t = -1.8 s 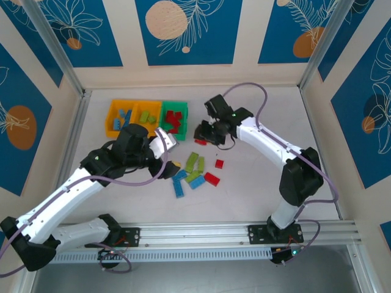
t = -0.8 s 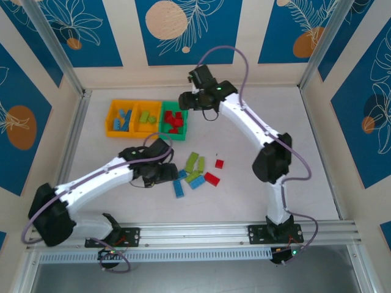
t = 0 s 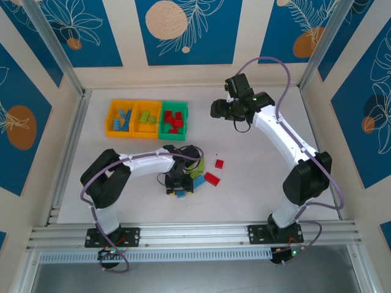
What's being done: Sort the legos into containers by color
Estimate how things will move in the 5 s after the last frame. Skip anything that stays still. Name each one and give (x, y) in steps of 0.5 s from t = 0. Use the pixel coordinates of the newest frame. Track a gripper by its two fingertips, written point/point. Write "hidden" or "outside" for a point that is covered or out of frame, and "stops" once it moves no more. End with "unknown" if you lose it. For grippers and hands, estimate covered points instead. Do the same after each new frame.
small red square lego: (219, 164) (219, 164) (219, 164) (219, 164) (219, 164) (219, 164) (219, 164) hidden (169, 112) stops
blue lego brick: (180, 189) hidden hidden (125, 114) (125, 115) hidden hidden (125, 115) stops
robot's left gripper: (176, 194)/(187, 193) (175, 188)/(182, 187) (145, 131)/(151, 129) (120, 111)/(129, 107) (122, 103)/(133, 99) (163, 132)/(174, 139) (164, 143)/(175, 153) (161, 139)/(173, 148) (158, 140)/(170, 148) (177, 155)/(190, 159) (193, 164)/(206, 167)
robot's right gripper: (215, 112)/(230, 113) (214, 128)/(227, 131) (208, 136)/(220, 140) (207, 138)/(220, 141) (212, 142)/(225, 146) (213, 158)/(226, 163) (217, 159)/(223, 161) (179, 110)/(185, 111) (166, 105)/(177, 105) (205, 104)/(218, 106) (237, 129)/(249, 137)

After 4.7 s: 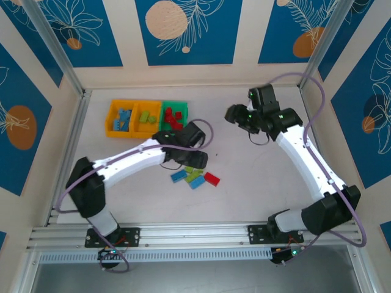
red lego brick: (211, 179) (211, 179) (211, 179) (211, 179) (211, 179) (211, 179) (209, 171) (204, 158) (200, 147) (192, 135) (184, 124)
green lego brick: (201, 164) hidden hidden hidden hidden hidden hidden hidden (155, 115) stops
robot's left gripper: (189, 159)/(202, 163) (195, 168)/(205, 170) (198, 166)/(203, 167) (165, 127)/(170, 127) (145, 107)/(154, 105) (156, 105)/(166, 106) (161, 136)/(170, 151) (162, 142)/(169, 168) (159, 139)/(171, 162) (149, 142)/(168, 156) (165, 162)/(179, 174)
robot's right gripper: (228, 116)/(240, 122) (238, 126)/(249, 134) (237, 126)/(248, 134) (219, 124)/(230, 130) (212, 129)/(224, 135) (207, 161)/(221, 160) (209, 183)/(222, 177) (213, 183)/(218, 180) (189, 131)/(195, 129) (172, 117)/(182, 115) (189, 110)/(204, 109)

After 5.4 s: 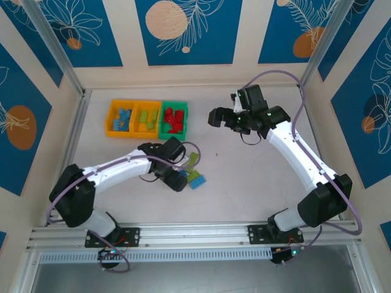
blue lego brick: (178, 176) hidden hidden hidden hidden (117, 127) (117, 127) (117, 127) hidden hidden hidden
robot's left gripper: (166, 174)/(180, 186) (174, 176)/(181, 182) (174, 175)/(178, 178) (147, 144)/(152, 145) (116, 112)/(124, 110) (121, 107)/(134, 105) (158, 138)/(166, 153) (159, 157)/(163, 178) (153, 147)/(164, 169) (138, 131)/(158, 136) (164, 122)/(174, 124)
robot's right gripper: (212, 120)/(232, 125) (213, 121)/(233, 126) (212, 122)/(231, 128) (204, 126)/(224, 131) (199, 128)/(219, 132) (196, 143)/(217, 145) (190, 181)/(211, 173) (189, 186)/(205, 177) (187, 169)/(197, 164) (161, 122)/(171, 126) (163, 120)/(170, 129)

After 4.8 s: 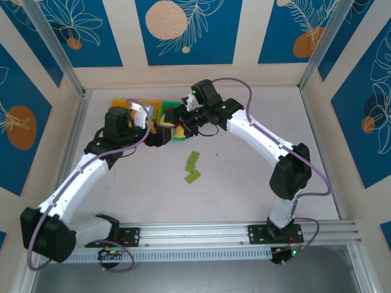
small green square lego: (189, 168) (189, 168) (189, 168) (189, 168) (189, 168) (189, 168) (190, 167) (192, 165) hidden hidden (148, 129)
robot's left gripper: (157, 125)/(172, 131) (171, 120)/(174, 121) (125, 105)/(129, 103) (116, 105)/(123, 102) (118, 100)/(126, 97) (148, 132)/(157, 143) (145, 148)/(155, 168) (142, 144)/(156, 168) (127, 134)/(150, 143) (131, 139)/(153, 147) (169, 159)/(182, 172)
robot's right gripper: (163, 124)/(172, 132) (163, 116)/(172, 127) (186, 111)/(199, 125) (195, 120)/(210, 133) (196, 137)/(214, 146) (184, 157)/(203, 159) (187, 166)/(199, 167) (188, 157)/(195, 158) (152, 116)/(158, 115) (141, 114)/(155, 108) (201, 123)/(217, 123)

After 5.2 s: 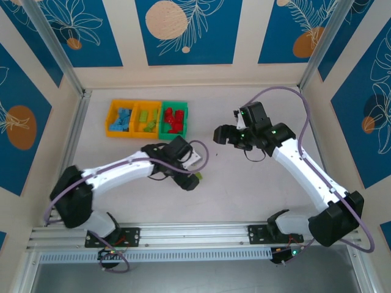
green lego brick: (194, 178) hidden hidden hidden hidden hidden (152, 110) (152, 110) (152, 110) hidden (152, 110)
green lego brick: hidden hidden hidden hidden (193, 158) (193, 158) (193, 158) hidden hidden hidden (144, 117)
robot's left gripper: (181, 171)/(194, 183) (185, 173)/(195, 184) (188, 175)/(193, 180) (165, 138)/(171, 140) (141, 110)/(151, 109) (147, 112)/(159, 111) (179, 148)/(191, 152) (185, 156)/(196, 161) (194, 156)/(197, 157) (180, 135)/(182, 135) (141, 112)/(146, 112)

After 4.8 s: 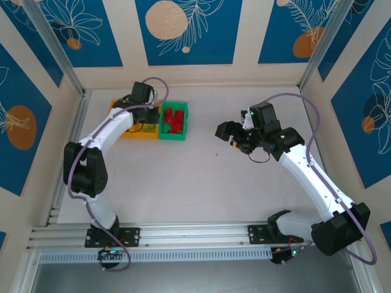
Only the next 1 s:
robot's left gripper: (153, 117)/(156, 118) (138, 110)/(147, 110) (130, 121)/(140, 122)
robot's right gripper: (217, 134)/(231, 142) (217, 134)/(232, 143) (242, 140)/(261, 143)

